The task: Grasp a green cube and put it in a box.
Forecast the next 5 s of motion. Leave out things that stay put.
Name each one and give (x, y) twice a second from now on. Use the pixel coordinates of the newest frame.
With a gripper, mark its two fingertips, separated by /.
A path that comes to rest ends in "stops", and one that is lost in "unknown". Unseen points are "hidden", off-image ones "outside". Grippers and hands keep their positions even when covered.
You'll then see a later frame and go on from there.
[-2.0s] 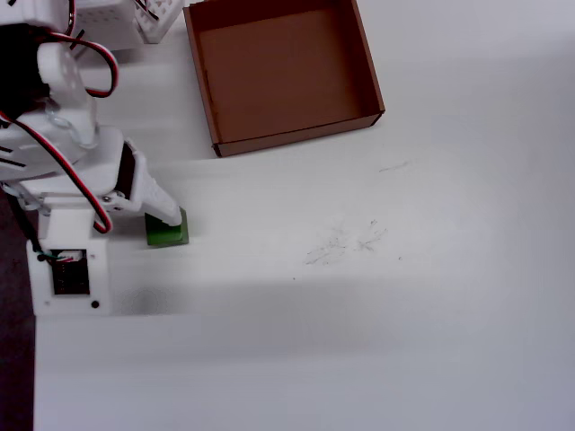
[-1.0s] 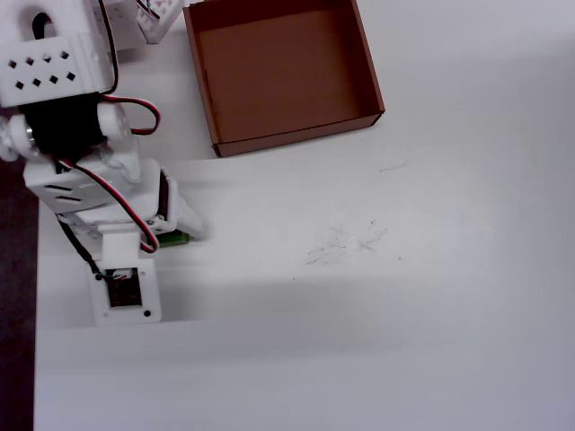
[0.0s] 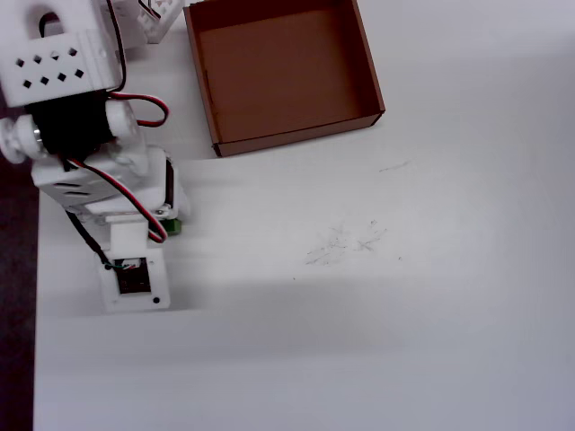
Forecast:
green cube: (160, 216) (180, 162) hidden hidden hidden hidden hidden (256, 78) stops
white robot gripper: (183, 215)/(138, 220) (213, 144)/(166, 154) (254, 83)/(209, 100) (279, 68)/(243, 87) (279, 70)/(239, 90) (312, 75)/(249, 103) (241, 100)/(180, 117) (171, 124)/(111, 130) (165, 117)/(115, 125) (158, 110)/(119, 120) (159, 110)/(119, 119)

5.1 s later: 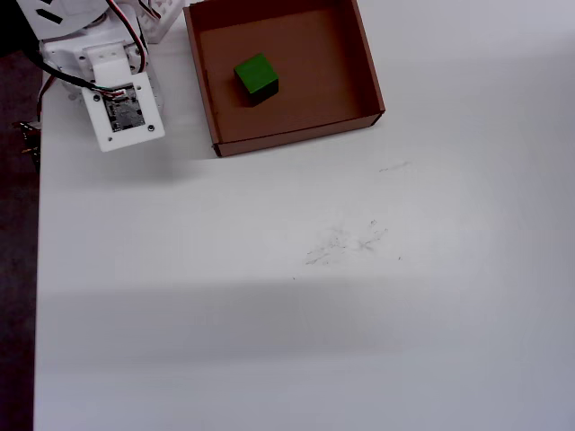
white robot gripper: (159, 110)/(119, 119) (164, 121)/(118, 124) stops

